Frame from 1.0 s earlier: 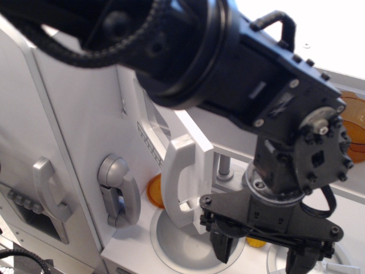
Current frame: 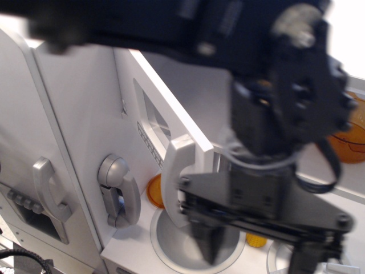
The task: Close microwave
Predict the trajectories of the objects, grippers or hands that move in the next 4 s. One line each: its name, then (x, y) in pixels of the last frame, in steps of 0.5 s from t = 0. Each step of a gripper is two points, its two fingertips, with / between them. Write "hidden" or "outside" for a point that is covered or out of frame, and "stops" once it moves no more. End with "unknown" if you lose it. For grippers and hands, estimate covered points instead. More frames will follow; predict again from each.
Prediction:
white microwave door: (160, 127) (160, 127) (160, 127) (164, 125) (184, 115) (195, 104) (198, 100) (201, 96) (201, 95)
black robot gripper: (210, 264)/(298, 273) (115, 201)/(187, 220) (78, 163)/(144, 170) (99, 164)/(164, 167) (144, 154)/(207, 155) (177, 137)/(236, 137) (189, 119)/(244, 116) (188, 119)/(244, 117) (179, 127)/(237, 127)

